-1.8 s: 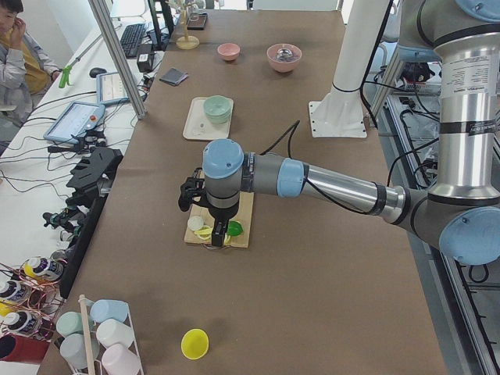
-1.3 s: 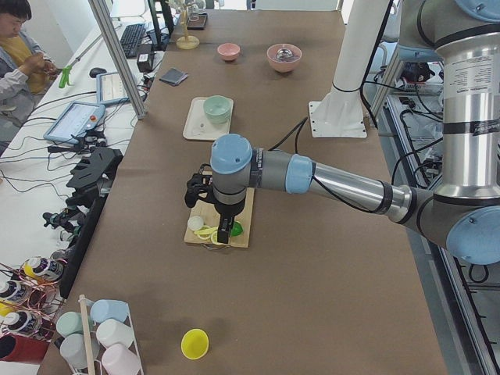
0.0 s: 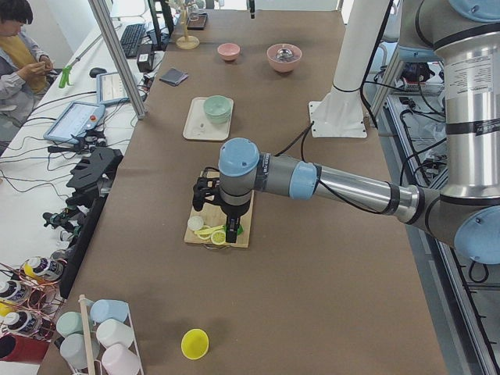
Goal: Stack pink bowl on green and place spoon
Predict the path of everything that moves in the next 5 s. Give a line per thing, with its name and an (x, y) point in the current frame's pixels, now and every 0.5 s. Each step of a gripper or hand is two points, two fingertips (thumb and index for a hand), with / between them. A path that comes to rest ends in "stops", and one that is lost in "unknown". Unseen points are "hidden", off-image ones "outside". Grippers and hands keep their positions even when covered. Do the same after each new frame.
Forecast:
small pink bowl: (229, 52) (229, 52) (229, 52) (226, 53) (223, 54) (221, 59) (221, 74) (221, 90) (221, 97) (218, 101) (216, 102)
left gripper: (230, 243)/(231, 240) (228, 235)/(228, 232) (225, 228)/(226, 225) (226, 225)/(227, 222) (227, 222)/(228, 219) (228, 221)/(229, 217) (228, 221)/(228, 218) (227, 222)/(228, 219) (225, 210)/(226, 207) (228, 197)/(228, 193) (227, 197)/(227, 192)
right gripper: (252, 19)/(253, 17) (240, 33)/(241, 31) (229, 47)/(230, 45) (227, 48)/(227, 46) (224, 50)/(225, 47) (223, 55)/(224, 52) (224, 70)/(225, 68) (225, 86)/(227, 84) (226, 94)/(227, 92) (225, 95)/(229, 92) (224, 92)/(232, 88)
human hand on the left: (42, 64)/(46, 69) (42, 68)/(46, 73) (41, 73)/(45, 77) (42, 73)/(46, 77) (43, 73)/(48, 77) (44, 74)/(49, 77) (47, 75)/(52, 78) (50, 76)/(55, 78) (54, 66)/(60, 70) (55, 69)/(60, 72) (51, 76)/(56, 79)
human hand on the right: (42, 62)/(45, 69) (42, 64)/(44, 71) (41, 66)/(44, 73) (41, 66)/(43, 73) (40, 66)/(43, 73) (40, 65)/(43, 71) (43, 61)/(48, 66) (45, 56)/(53, 60) (40, 51)/(46, 57) (44, 62)/(51, 67) (48, 68)/(54, 74)

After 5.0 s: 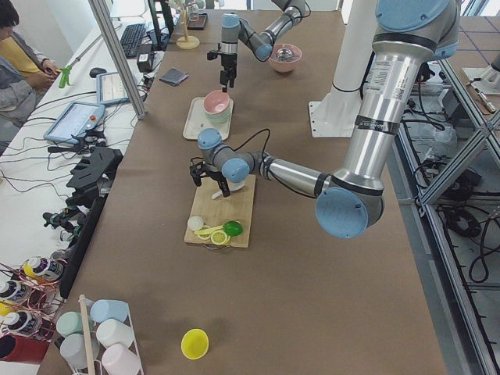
white spoon: (230, 188) (222, 161) (215, 134) (215, 120) (215, 108) hidden (214, 109) stops
left gripper: (227, 197)/(227, 192) (220, 167)/(220, 163) (213, 137)/(213, 134) (212, 120)/(212, 117) (212, 106)/(212, 103) (219, 125)/(220, 121) (218, 183)/(219, 179) (217, 222)/(218, 219) (216, 249)/(217, 246) (218, 252)/(219, 249) (220, 252)/(221, 249)
right gripper: (224, 91)/(232, 87) (224, 79)/(232, 76) (224, 67)/(232, 65) (225, 61)/(233, 59) (226, 56)/(233, 52) (226, 48)/(232, 45) (231, 30)/(234, 28) (237, 21)/(238, 19) (242, 17)/(243, 17) stops
human hand on the left: (51, 77)/(55, 79) (49, 74)/(53, 78) (47, 72)/(51, 76) (42, 66)/(46, 71) (38, 61)/(41, 66) (38, 63)/(42, 68) (45, 70)/(49, 75) (41, 65)/(46, 68) (29, 53)/(34, 49) (20, 35)/(21, 33) (11, 17)/(8, 17)
human hand on the right: (48, 68)/(54, 74) (43, 67)/(51, 73) (38, 66)/(48, 71) outside outside outside (37, 61)/(41, 68) outside outside outside outside

